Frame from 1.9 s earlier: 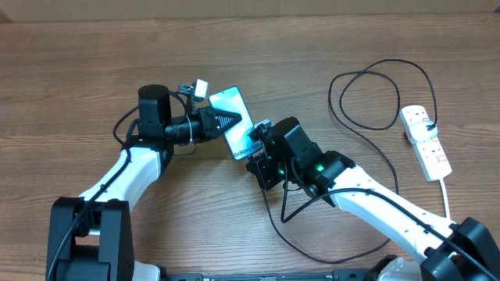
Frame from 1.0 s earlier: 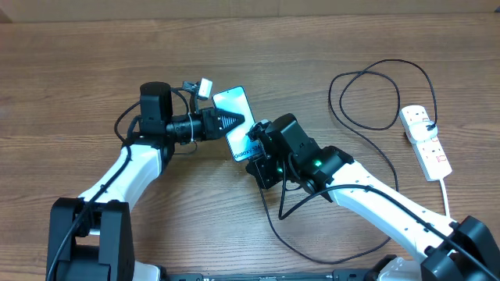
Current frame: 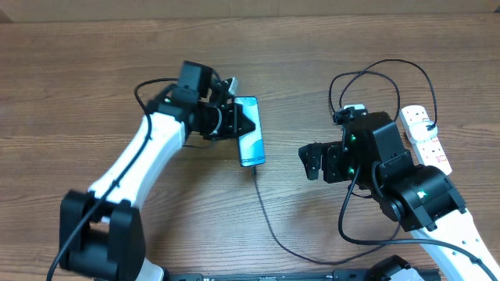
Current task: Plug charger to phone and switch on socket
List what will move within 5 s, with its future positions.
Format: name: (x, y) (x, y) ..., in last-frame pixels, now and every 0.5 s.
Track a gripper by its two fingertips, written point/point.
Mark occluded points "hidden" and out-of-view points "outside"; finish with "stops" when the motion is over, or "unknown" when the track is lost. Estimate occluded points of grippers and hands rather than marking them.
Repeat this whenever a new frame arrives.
blue-screen Galaxy smartphone: (249, 131) (231, 142) (229, 147) (231, 157) (232, 160) (233, 159) (231, 158) (230, 157) stops
black charger cable: (358, 148) (350, 152) stops
robot's left gripper: (249, 128)/(249, 128) (236, 138)/(236, 138) (231, 147)/(231, 147) (233, 156)/(234, 156) (236, 159)/(238, 157) (234, 158)/(238, 156) (224, 153)/(229, 151) (221, 154)/(227, 152) (221, 154)/(230, 151) (218, 153)/(228, 151) (218, 151)/(228, 147)
robot's right gripper: (303, 153)/(343, 147) (293, 155)/(331, 149) (290, 155)/(328, 150) (291, 158)/(328, 153) (290, 157)/(328, 152) (290, 156)/(328, 151) (290, 155)/(327, 150) (290, 155)/(327, 150) (289, 154)/(327, 149) (289, 153)/(326, 148) (288, 150)/(325, 145)

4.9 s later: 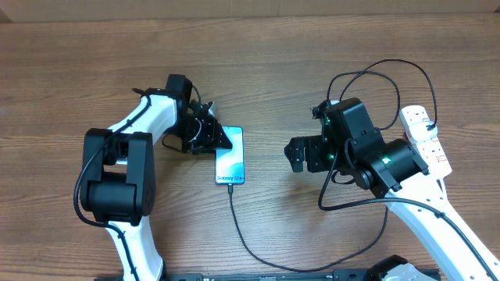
robot's left gripper: (218, 151)/(228, 148) (205, 137)/(222, 133) (176, 102)/(199, 100) (141, 142)/(180, 141) (93, 199)/(139, 182) (87, 205)/(138, 185) (85, 209)/(137, 189) (85, 209)/(137, 189) (85, 209)/(137, 189) (82, 208)/(134, 188) (61, 219)/(111, 190)
robot's right gripper: (288, 151)/(326, 146) (283, 141)/(320, 139) (337, 141)/(375, 159) (409, 121)/(428, 144) (465, 134)/(465, 134) (447, 132)/(447, 132) (440, 137)/(440, 137) (438, 138)/(438, 138) (432, 143)/(432, 143) (453, 130)/(453, 130) outside

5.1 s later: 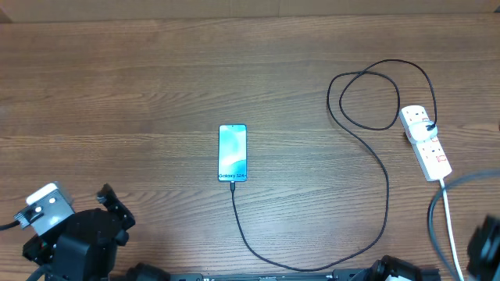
robot's left gripper: (56, 224)/(105, 191) (42, 269)/(80, 228) outside/(62, 279) outside stops
robot's right gripper: outside outside outside outside outside outside outside outside (451, 165)/outside (393, 148)/(429, 160) (385, 152)/(418, 165)

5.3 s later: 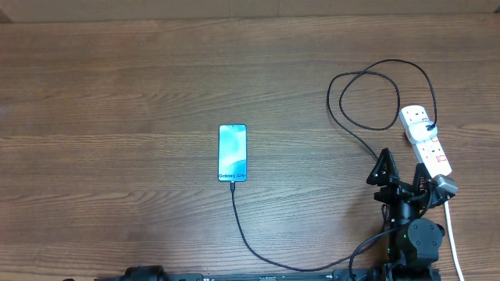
robot's left gripper: outside outside outside outside outside outside/(79, 246) (97, 193)/(130, 171) (121, 175)/(160, 166) (123, 167)/(165, 163) stops

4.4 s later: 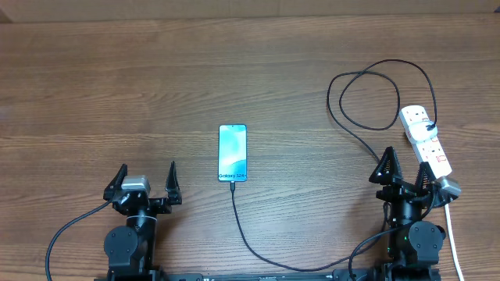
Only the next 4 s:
robot's right gripper: (390, 150)/(423, 163) (390, 150)/(423, 163) (390, 150)/(423, 163) (377, 153)/(418, 159) (370, 155)/(413, 157) stops

